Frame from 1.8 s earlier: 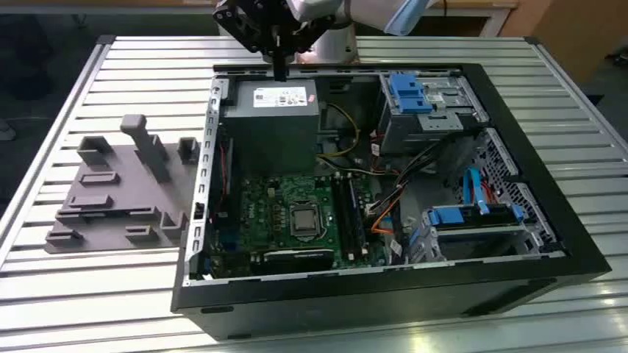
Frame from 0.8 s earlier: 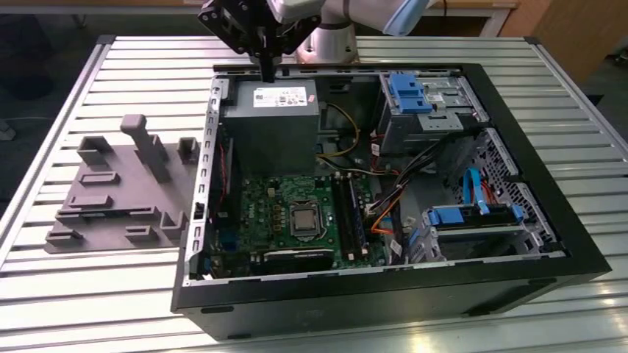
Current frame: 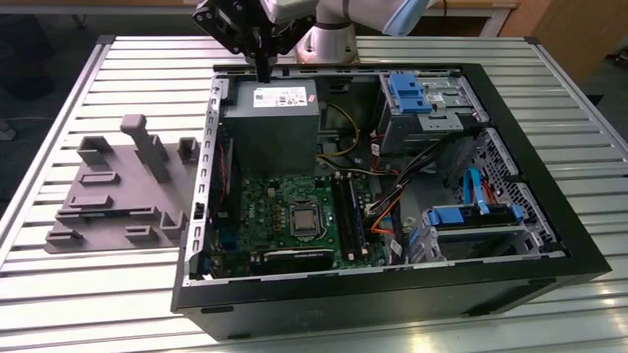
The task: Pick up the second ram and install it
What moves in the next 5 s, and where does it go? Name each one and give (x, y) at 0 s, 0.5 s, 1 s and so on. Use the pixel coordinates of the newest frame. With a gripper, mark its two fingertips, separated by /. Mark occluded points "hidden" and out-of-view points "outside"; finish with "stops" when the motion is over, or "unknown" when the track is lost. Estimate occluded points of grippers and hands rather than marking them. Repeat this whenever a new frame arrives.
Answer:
gripper: (267, 87)/(267, 87) (264, 87)/(264, 87) (261, 87)/(260, 87) (256, 87)/(256, 87) (250, 88)/(249, 88) (244, 88)/(243, 88) (239, 88)/(239, 88) (235, 88)/(235, 88) (232, 88)/(232, 88) (229, 88)/(228, 88) (226, 88)/(225, 88)

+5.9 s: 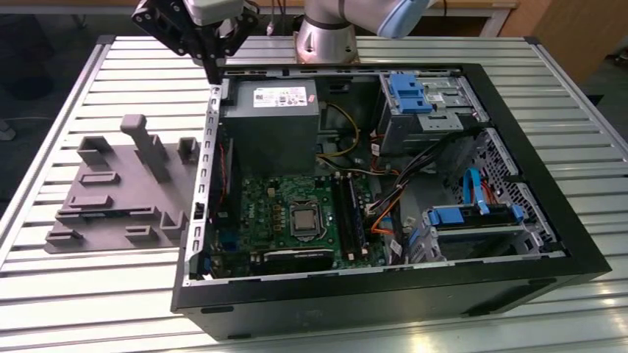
gripper: (220, 88)/(220, 88) (217, 89)/(217, 89) (214, 89)/(214, 89) (211, 89)/(211, 89) (209, 89)/(209, 89) (207, 89)/(207, 89) (205, 89)/(204, 89) (202, 89)/(202, 89) (199, 89)/(198, 89) (196, 90)/(196, 90) (192, 90)/(191, 90)

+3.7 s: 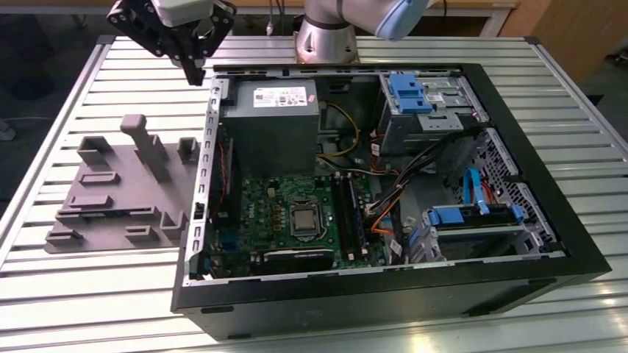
gripper: (201, 89)/(200, 89) (198, 89)/(197, 89) (195, 90)/(194, 90) (190, 90)/(190, 90) (184, 90)/(183, 90) (174, 90)/(174, 90) (165, 91)/(164, 91) (159, 94)/(159, 94) (151, 99)/(150, 99) (134, 102)/(134, 102) (118, 107)/(117, 107)

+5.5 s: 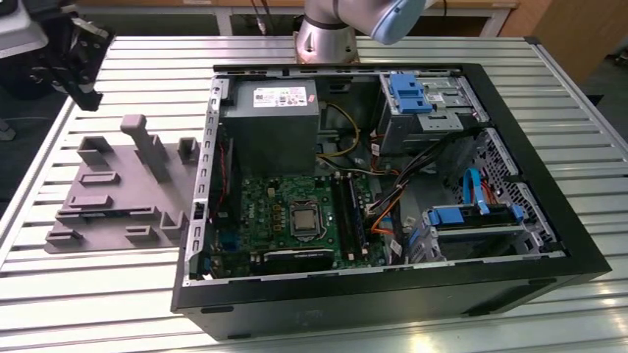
gripper: (101, 113)/(100, 113) (84, 118)/(83, 118) (67, 121)/(66, 121) (51, 123)/(51, 123) (44, 125)/(43, 125) stops

